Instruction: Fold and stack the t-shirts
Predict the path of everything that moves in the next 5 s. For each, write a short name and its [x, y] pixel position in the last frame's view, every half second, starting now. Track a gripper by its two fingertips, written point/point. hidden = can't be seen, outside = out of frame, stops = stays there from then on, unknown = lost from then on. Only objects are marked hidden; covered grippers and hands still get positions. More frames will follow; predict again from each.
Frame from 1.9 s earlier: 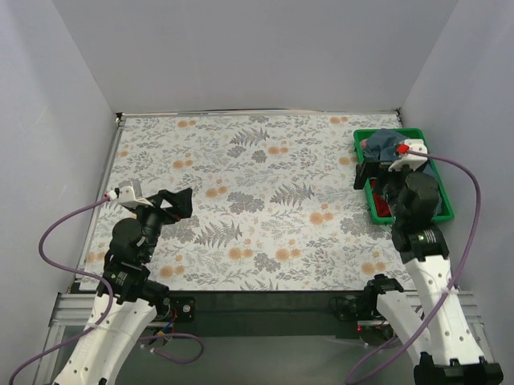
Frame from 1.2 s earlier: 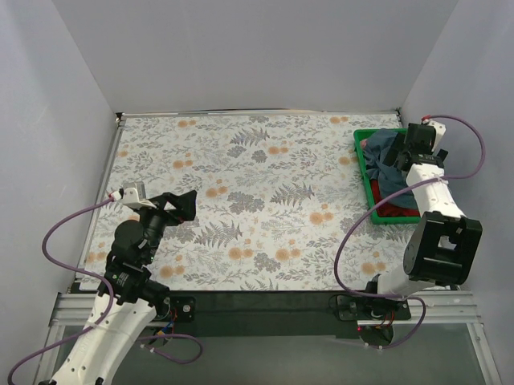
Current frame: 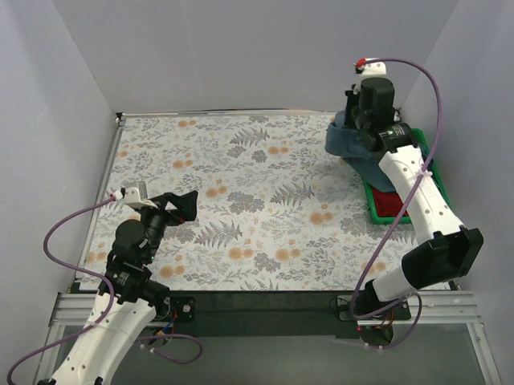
blue-gray t-shirt: [366, 152] [249, 153] [259, 198] [252, 194] [245, 191] [238, 187] [235, 178] [253, 152] [253, 161] [251, 174] [248, 187]
robot's left gripper: [182, 199]/[192, 184] [184, 200]/[195, 185] [189, 204]/[201, 187] [199, 215]/[211, 193] [196, 214]/[204, 192] [204, 198]/[206, 193] [179, 159]/[179, 159] [135, 98]/[135, 98] [82, 77]/[82, 77] [111, 72]/[111, 72] [165, 134]/[165, 134]
robot's right gripper: [351, 108]/[351, 108] [264, 94]/[264, 94] [321, 168]/[331, 167] [290, 201]/[303, 194] [291, 202]/[303, 195] [292, 202]/[300, 198] [321, 179]/[321, 179] [380, 123]/[380, 123] [424, 99]/[424, 99] [413, 69]/[413, 69] [347, 105]/[347, 105]

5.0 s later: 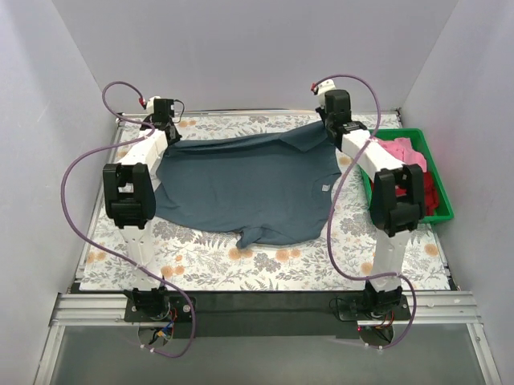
blue-gray t-shirt: [248, 187] [248, 187] [248, 187] [248, 187] [248, 187] [248, 186] [248, 180] [248, 174] stops
robot's left gripper: [170, 140]/[172, 137] [162, 151]/[172, 130] [148, 216]/[152, 195] [149, 214]/[151, 201] [149, 206]/[149, 206] [147, 203]/[147, 203] [147, 202]/[147, 202] [151, 203]/[151, 203] stops
robot's right gripper: [339, 117]/[339, 117] [329, 130]/[348, 125] [293, 217]/[305, 211] [302, 230]/[314, 226] [287, 243]/[296, 234] [273, 248]/[278, 239] [283, 231]/[283, 231] [286, 167]/[292, 162] [279, 202]/[286, 195] [266, 208]/[271, 202] [268, 207]/[272, 202]

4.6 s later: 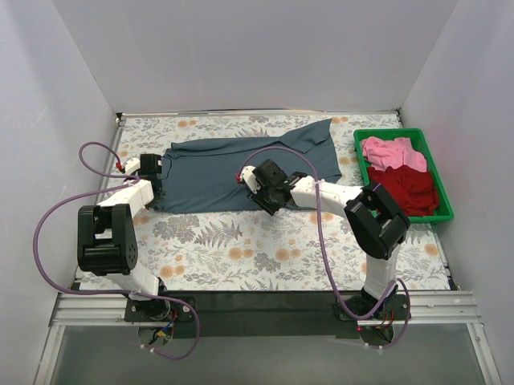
blue-gray t-shirt: [248, 172] [248, 172] [248, 172] [249, 179] [250, 197] [250, 211] [249, 212] [249, 212] [249, 213] [247, 217] [246, 217]
robot's left gripper: [154, 201]/[154, 201] [154, 202]/[154, 202] [155, 202]/[155, 202] [155, 202]/[155, 202] [150, 202]/[150, 202] [144, 214]/[144, 214] [136, 221]/[138, 201] [160, 211]/[167, 190] stops
robot's right gripper: [267, 208]/[271, 202] [269, 205]/[271, 202] [271, 202]/[271, 202] [272, 201]/[272, 201] [275, 236]/[275, 236] [298, 301]/[298, 301] [287, 283]/[296, 269] [278, 261]/[283, 254] [252, 281]/[254, 275] [238, 286]/[239, 280] [226, 288]/[227, 281]

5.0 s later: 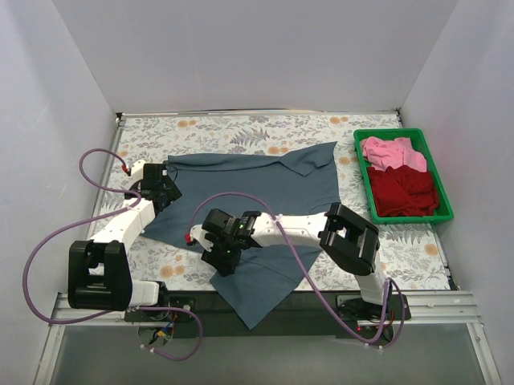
robot's left gripper: [159, 211]/[167, 190] [163, 209]/[171, 189] [154, 227]/[158, 206] [145, 232]/[145, 209] [165, 190]/[166, 176] [175, 174]/[176, 164] [175, 164]/[176, 162] [181, 159]/[182, 153] [181, 161]/[181, 158] [179, 150]/[179, 150] [184, 140]/[184, 140]
robot's right gripper: [222, 275]/[224, 267] [262, 250]/[269, 242] [281, 265]/[290, 258] [293, 249]/[303, 243] [312, 181]/[320, 181] [310, 179]/[317, 179] [310, 179]/[318, 179] [310, 178]/[317, 178] [309, 179]/[316, 179] [312, 170]/[319, 170] [321, 155]/[328, 157]

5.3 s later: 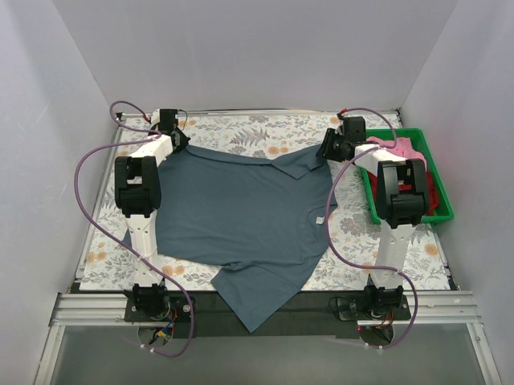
robot's left gripper: [185, 142]/[185, 142] [184, 136]/[184, 136] [185, 133]/[185, 133] [183, 134]/[183, 134] [179, 136]/[179, 136] [173, 147]/[173, 147] [175, 162]/[175, 162] [171, 166]/[171, 166] [161, 177]/[163, 163] [158, 169]/[162, 152] [154, 198]/[153, 181]
robot's right gripper: [318, 153]/[325, 155] [322, 141]/[322, 141] [328, 132]/[328, 132] [327, 141]/[327, 141] [324, 157]/[324, 157] [323, 169]/[323, 169] [322, 187]/[322, 187] [316, 202]/[316, 202] [316, 204]/[325, 208] [321, 191]/[329, 194] [314, 193]/[323, 196]

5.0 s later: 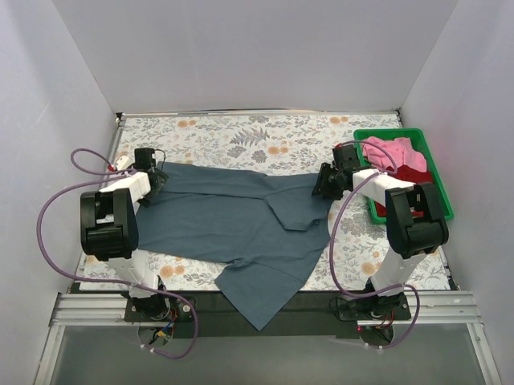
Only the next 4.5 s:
blue-gray t-shirt: [239, 232] [245, 229] [250, 225] stops
robot's left gripper: [154, 198]/[153, 181] [155, 208]/[154, 190] [158, 198]/[159, 183] [161, 195]/[162, 187] [159, 188]/[159, 188] [158, 185]/[158, 185] [156, 179]/[156, 179] [153, 171]/[153, 171] [153, 178]/[153, 178] [156, 190]/[156, 190]
robot's right gripper: [314, 193]/[323, 196] [316, 170]/[325, 172] [318, 176]/[327, 178] [319, 192]/[328, 195] [322, 193]/[331, 195] [324, 194]/[332, 196] [326, 195]/[326, 195] [327, 193]/[327, 193] [326, 202]/[326, 202] [328, 201]/[328, 201]

